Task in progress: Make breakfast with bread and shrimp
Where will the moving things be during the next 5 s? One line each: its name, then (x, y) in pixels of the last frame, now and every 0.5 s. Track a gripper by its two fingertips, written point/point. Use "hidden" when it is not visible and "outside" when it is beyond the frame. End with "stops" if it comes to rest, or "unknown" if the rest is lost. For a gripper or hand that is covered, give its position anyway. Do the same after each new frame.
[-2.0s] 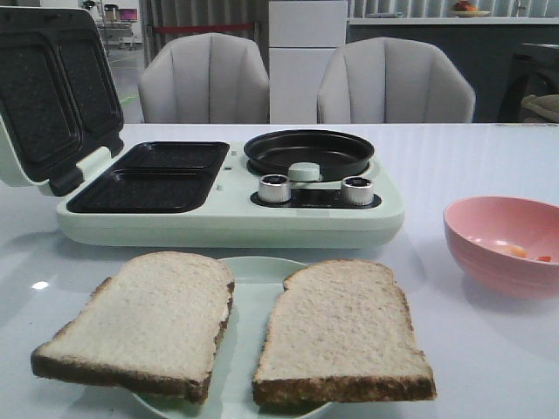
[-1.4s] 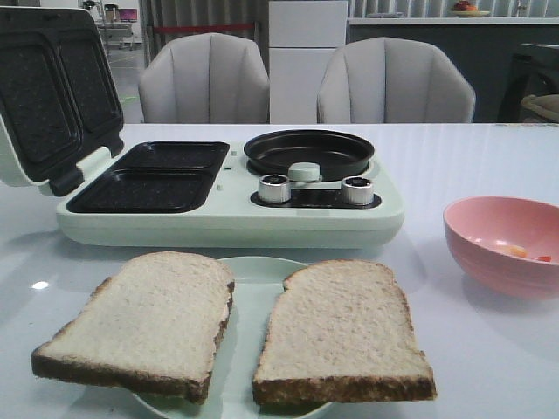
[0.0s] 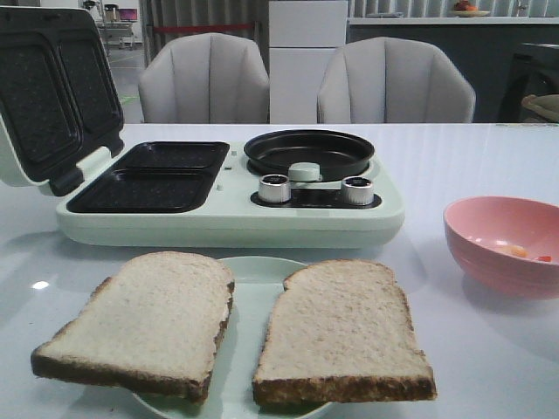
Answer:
pale bread slice: (144, 325) (144, 325) (144, 325) (144, 325) (144, 325) (144, 325) (142, 317) (129, 257) (129, 60) (160, 75) (184, 94)
robot's left gripper: outside outside outside outside (25, 324)/outside (83, 349)/outside (72, 368)/(60, 401) (62, 284)/(56, 310) (33, 68)/(32, 95) (135, 69)/(135, 87) (154, 99)/(155, 112)

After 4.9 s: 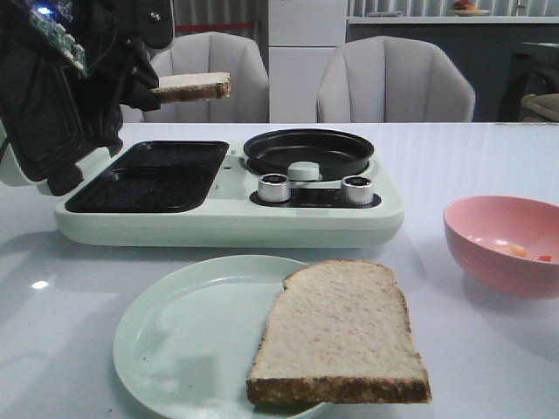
pale bread slice: (185, 87) (179, 124) (174, 145) stops
robot's left gripper: (153, 93)/(153, 105) (149, 153)/(149, 164) (143, 131)/(146, 166) (118, 62)/(125, 105) (41, 42)/(65, 99) outside outside outside outside stops
robot's right gripper: outside outside outside outside outside outside outside outside outside (438, 191)/(493, 238) (397, 256)/(454, 296)

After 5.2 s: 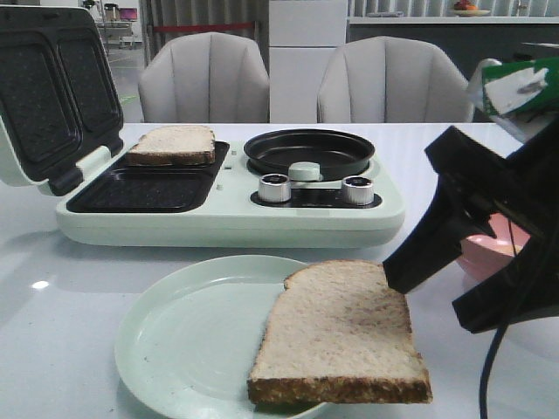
brownish bread slice: (339, 333) (339, 333) (339, 333) (338, 333) (332, 315) (319, 199) (210, 64) (145, 98) (148, 158) (158, 175) (158, 183)
robot's right gripper: (397, 281)/(455, 319) (394, 313)/(454, 350) (381, 292)/(438, 331) (351, 300)/(404, 338) (356, 321)/(382, 340) (353, 206)/(375, 227) outside/(244, 23) (147, 72)/(163, 91) (145, 114)/(180, 143) (177, 151)/(212, 168) (266, 22)/(306, 31)

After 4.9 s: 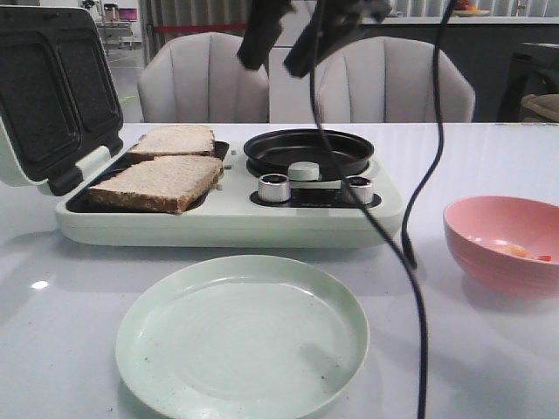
mint sandwich maker lid: (51, 98) (51, 98) (51, 98) (51, 98) (51, 98) (51, 98) (51, 98) (51, 98) (61, 95) (123, 130) (147, 150)
robot's left gripper: outside outside outside outside outside outside outside outside outside (55, 61)/(63, 56) outside
robot's right gripper: (251, 54)/(290, 64) outside outside outside stops

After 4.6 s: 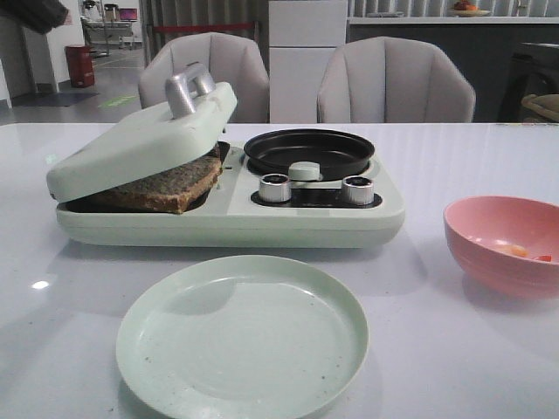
mint sandwich maker lid: (145, 143) (148, 153) (149, 158) stops
pink bowl: (514, 246) (514, 246) (514, 246) (514, 246) (514, 246) (514, 246) (514, 246) (511, 240) (460, 186) (398, 122) (336, 57)
orange shrimp: (521, 254) (521, 254) (521, 254) (521, 254) (521, 254) (521, 254) (521, 254) (520, 248) (470, 202) (408, 146) (346, 89)
robot's left gripper: (59, 37)/(67, 32) outside outside outside outside outside outside outside outside outside outside
robot's right gripper: outside outside outside outside outside outside outside outside (535, 131)/(554, 131) (397, 7)/(412, 1) outside

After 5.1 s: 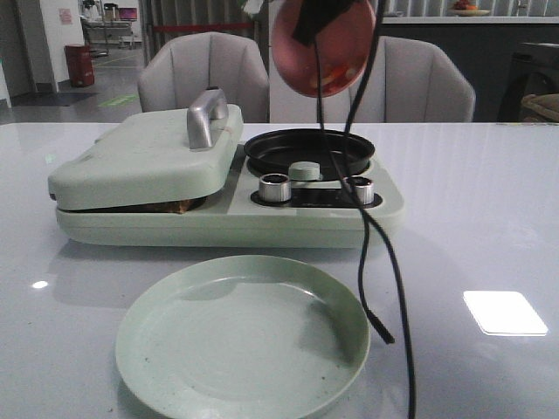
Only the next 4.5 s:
pink bowl: (323, 44) (328, 39) (361, 44) (457, 95) (536, 195) (527, 245) (530, 251) stops
orange shrimp: (334, 78) (315, 131) (305, 164) stops
robot's right gripper: outside outside (371, 11)/outside (522, 51)/(543, 39) outside outside outside outside outside outside

